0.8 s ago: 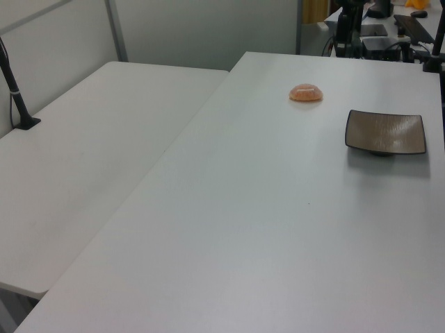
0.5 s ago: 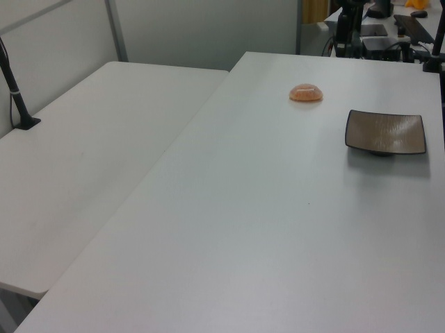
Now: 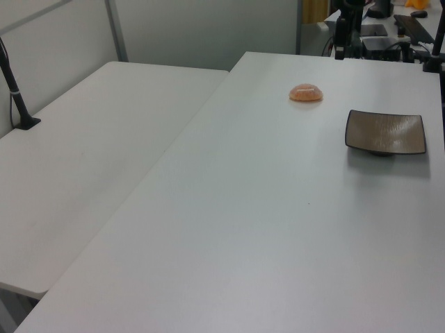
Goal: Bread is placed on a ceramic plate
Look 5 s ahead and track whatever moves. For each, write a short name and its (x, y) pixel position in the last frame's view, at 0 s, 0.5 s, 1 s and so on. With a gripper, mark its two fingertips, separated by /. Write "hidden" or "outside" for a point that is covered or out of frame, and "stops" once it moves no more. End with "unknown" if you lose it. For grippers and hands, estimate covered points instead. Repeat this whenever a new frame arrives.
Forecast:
bread roll: (306, 93) (306, 93) (306, 93) (306, 93) (306, 93) (306, 93) (306, 93) (306, 93) (306, 92) (307, 78) (319, 61)
gripper: (345, 46)/(339, 60) (340, 45)/(333, 58) (321, 36)/(315, 50) (317, 38)/(312, 54) (313, 52)/(307, 70) (308, 66)/(303, 84) (302, 77)/(297, 95) (303, 83)/(298, 101) (302, 90)/(300, 98) (298, 75)/(296, 82) (315, 58)/(313, 65)

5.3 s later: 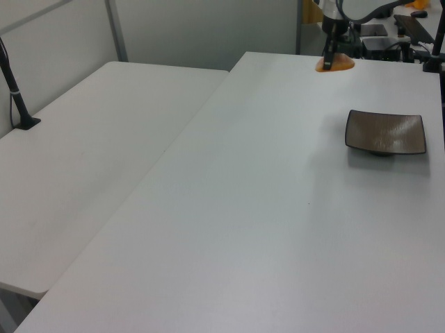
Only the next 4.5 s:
bread roll: (335, 62) (363, 95) (376, 104) (382, 118) (382, 131) stops
gripper: (328, 62)/(326, 69) (356, 99)/(356, 107) (368, 105)/(368, 112) (372, 113)/(373, 125) (371, 111)/(372, 128) (359, 96)/(357, 109) (349, 56)/(343, 65) (342, 45)/(335, 57) (340, 46)/(334, 60) (345, 49)/(337, 63)

